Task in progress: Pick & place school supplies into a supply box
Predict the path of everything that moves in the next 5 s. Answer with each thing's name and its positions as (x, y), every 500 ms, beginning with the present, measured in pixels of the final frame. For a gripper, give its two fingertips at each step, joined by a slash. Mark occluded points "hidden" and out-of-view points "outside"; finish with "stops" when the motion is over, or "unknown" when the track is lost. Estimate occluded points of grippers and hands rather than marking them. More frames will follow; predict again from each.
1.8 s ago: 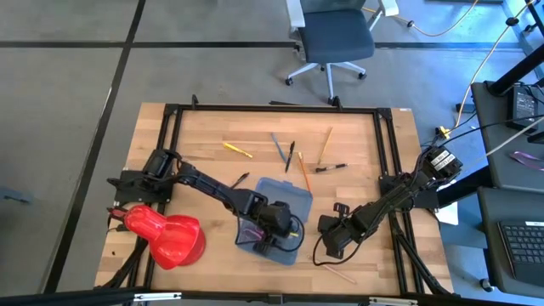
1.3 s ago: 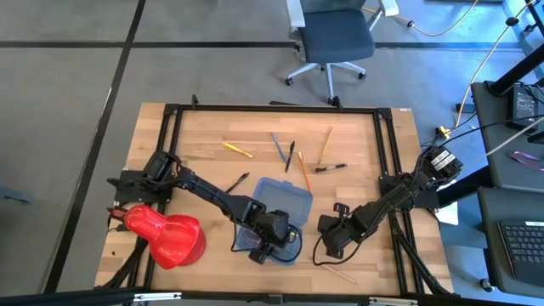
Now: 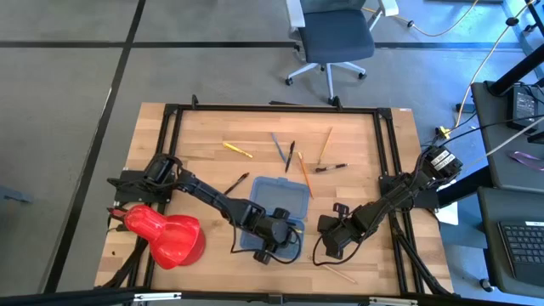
blue plastic supply box: (275, 218) (275, 218) (275, 216) (275, 215) (275, 215) (275, 215) (275, 215) (278, 215) (284, 215) (290, 214) (291, 214)
purple scissors: hidden hidden hidden hidden hidden hidden hidden (272, 233) (277, 233) (281, 232) (283, 231)
robot's left gripper: (287, 239)/(284, 247) (287, 236)/(284, 242) (283, 235)/(282, 238) (279, 235)/(278, 237) (278, 238)/(276, 240) (279, 236)/(275, 240) (272, 221)/(270, 227) (264, 200)/(263, 205) (250, 184)/(251, 189) stops
robot's right gripper: (326, 235)/(327, 232) (326, 235)/(327, 232) (326, 235)/(327, 232) (326, 235)/(327, 232) (325, 235)/(326, 232) (326, 236)/(326, 233) (325, 229)/(326, 227) (279, 225)/(279, 222) (269, 230)/(268, 227) (286, 226)/(285, 223) (286, 226)/(286, 222)

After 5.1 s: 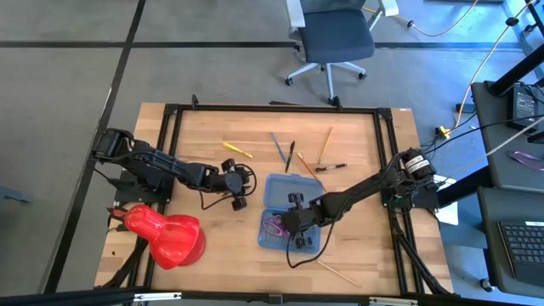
robot's left gripper: (249, 182)/(250, 187) (247, 176)/(251, 186) (243, 168)/(249, 175) (242, 174)/(246, 179) (244, 177)/(245, 179) (263, 181)/(263, 184) (289, 204)/(289, 207) (301, 222)/(301, 225) (298, 226)/(298, 229) (298, 225)/(298, 229) (297, 217)/(296, 225)
robot's right gripper: (287, 226)/(286, 221) (300, 225)/(298, 217) (310, 217)/(310, 208) (310, 217)/(310, 208) (311, 217)/(311, 208) (317, 213)/(318, 204) (332, 199)/(335, 192) (333, 201)/(335, 193) (331, 201)/(334, 193) (331, 181)/(335, 174) (329, 169)/(331, 162)

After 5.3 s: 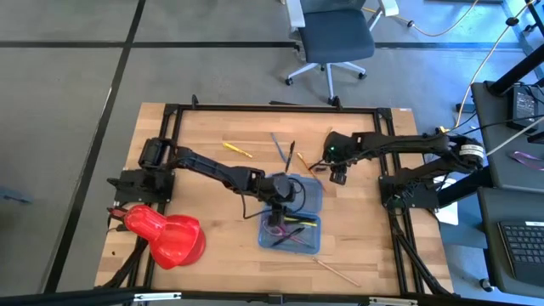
black and grey marker: (332, 167) (332, 167) (332, 167) (332, 163) (329, 173) (312, 194) (302, 214) (298, 229) (297, 233) (297, 244) (297, 247)
robot's left gripper: (292, 202)/(292, 210) (289, 198)/(289, 206) (285, 196)/(285, 204) (269, 185)/(270, 192) (256, 168)/(257, 176) (239, 157)/(240, 164) (236, 150)/(238, 157) (236, 150)/(237, 158) (233, 145)/(236, 157) (232, 143)/(234, 155) (232, 137)/(233, 149)
robot's right gripper: (331, 167)/(332, 160) (339, 168)/(340, 161) (341, 169)/(342, 163) (341, 169)/(342, 167) (338, 178)/(339, 177) (324, 202)/(324, 200) (302, 225)/(302, 223) (305, 233)/(306, 232) stops

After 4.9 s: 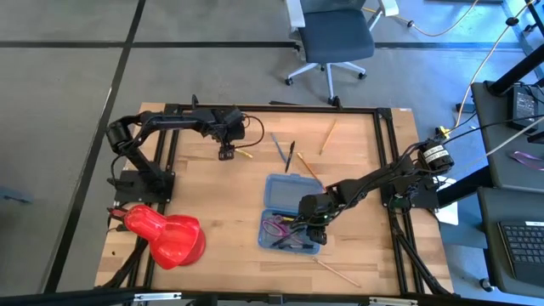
thick yellow pen: (238, 150) (238, 150) (239, 150) (251, 161) (263, 173) (275, 186) (286, 209) (288, 225) (289, 230) stops
robot's left gripper: (232, 137)/(233, 149) (229, 142)/(230, 154) (228, 151)/(229, 156) (229, 155)/(229, 157) (247, 168)/(247, 170) (265, 190)/(265, 193) (273, 213)/(273, 215) (280, 226)/(280, 228) (277, 231)/(277, 233) (281, 227)/(281, 232) (282, 205)/(282, 214)
robot's right gripper: (307, 236)/(307, 232) (307, 236)/(307, 232) (309, 238)/(309, 234) (306, 234)/(306, 230) (320, 202)/(322, 198) (321, 179)/(322, 175) (316, 164)/(318, 160) (315, 164)/(316, 160) (313, 163)/(315, 159) (313, 163)/(314, 159) (305, 158)/(307, 155)

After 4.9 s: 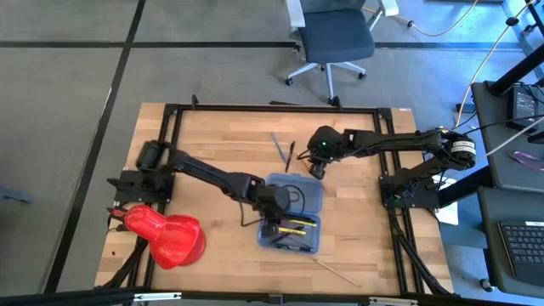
orange pencil: (312, 173) (312, 173) (312, 173) (312, 173) (312, 173) (313, 171) (319, 165) (320, 170) (305, 193) (293, 220) (296, 222)
robot's left gripper: (282, 215)/(282, 224) (273, 182)/(274, 191) (265, 163)/(267, 172) (267, 156)/(269, 164) (267, 156)/(269, 165) (267, 156)/(269, 165) (266, 155)/(268, 164) (266, 154)/(268, 163) (263, 157)/(264, 166) stops
robot's right gripper: (308, 160)/(310, 157) (302, 156)/(304, 153) (300, 159)/(304, 149) (298, 160)/(303, 150) (296, 156)/(300, 149) (298, 158)/(302, 151) (301, 156)/(302, 154) (300, 159)/(301, 157) (275, 194)/(275, 192) (268, 210)/(268, 208) (273, 216)/(273, 214)

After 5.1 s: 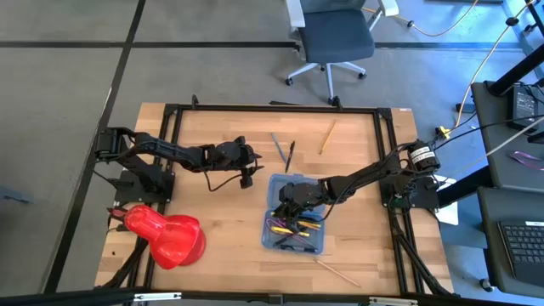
robot's left gripper: (262, 158)/(264, 166) (262, 158)/(264, 167) (272, 149)/(273, 157) (282, 144)/(281, 148) (279, 154)/(279, 157) (276, 151)/(276, 159) (279, 149)/(278, 158) (284, 150)/(281, 159) (286, 154)/(284, 162) (280, 157)/(279, 163) (278, 160)/(278, 161)
robot's right gripper: (273, 216)/(273, 214) (276, 224)/(276, 219) (293, 209)/(293, 199) (306, 192)/(308, 183) (306, 184)/(309, 175) stops

